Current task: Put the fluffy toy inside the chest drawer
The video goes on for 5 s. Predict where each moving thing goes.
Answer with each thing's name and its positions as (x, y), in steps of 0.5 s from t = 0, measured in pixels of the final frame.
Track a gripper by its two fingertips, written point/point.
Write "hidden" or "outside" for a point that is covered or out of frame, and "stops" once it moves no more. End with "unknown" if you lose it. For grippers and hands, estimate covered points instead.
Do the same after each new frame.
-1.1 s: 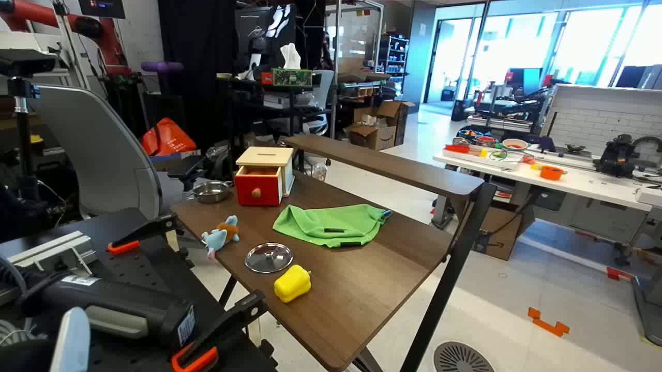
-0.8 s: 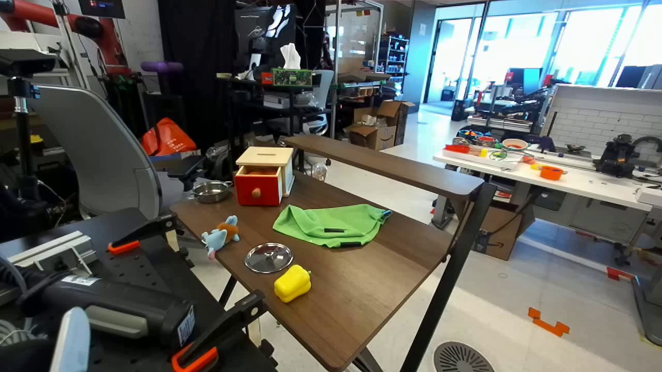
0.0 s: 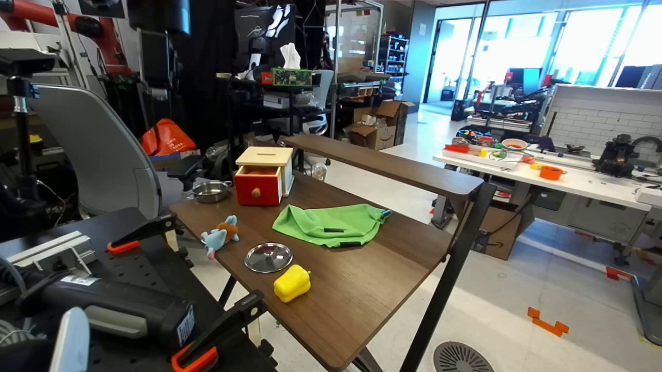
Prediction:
blue and brown plush toy: (219, 237) (219, 237) (219, 237) (219, 236) (218, 236) (219, 231) (226, 209) (233, 187) (239, 173) (245, 161) (250, 150)
gripper: (165, 118)/(172, 115) (198, 198)/(197, 187) (232, 217)/(224, 201) (232, 229)/(222, 212) (225, 231)/(217, 218) (228, 231)/(227, 228) (234, 221)/(234, 220) (240, 186)/(239, 185) (249, 164)/(249, 163) (257, 150)/(257, 149) (256, 149)/(256, 148)

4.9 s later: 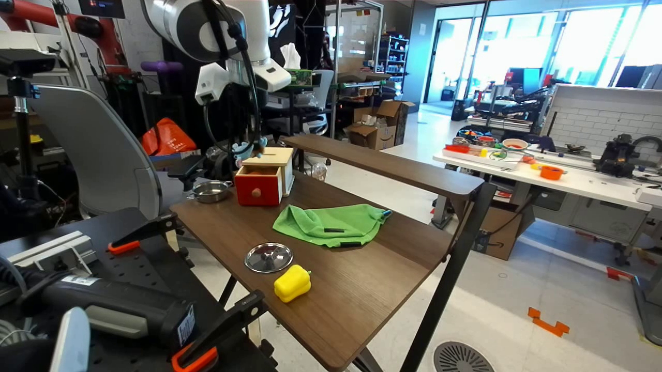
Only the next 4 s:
blue and brown plush toy: (249, 150) (254, 158) (257, 164) (258, 168) (257, 171) stops
gripper: (255, 148)/(255, 147) (262, 157)/(262, 155) (265, 164)/(265, 162) (265, 172)/(266, 168) (263, 179)/(265, 165) (264, 175)/(265, 166) (265, 171)/(265, 169) (262, 168)/(262, 159) (234, 136)/(232, 122)

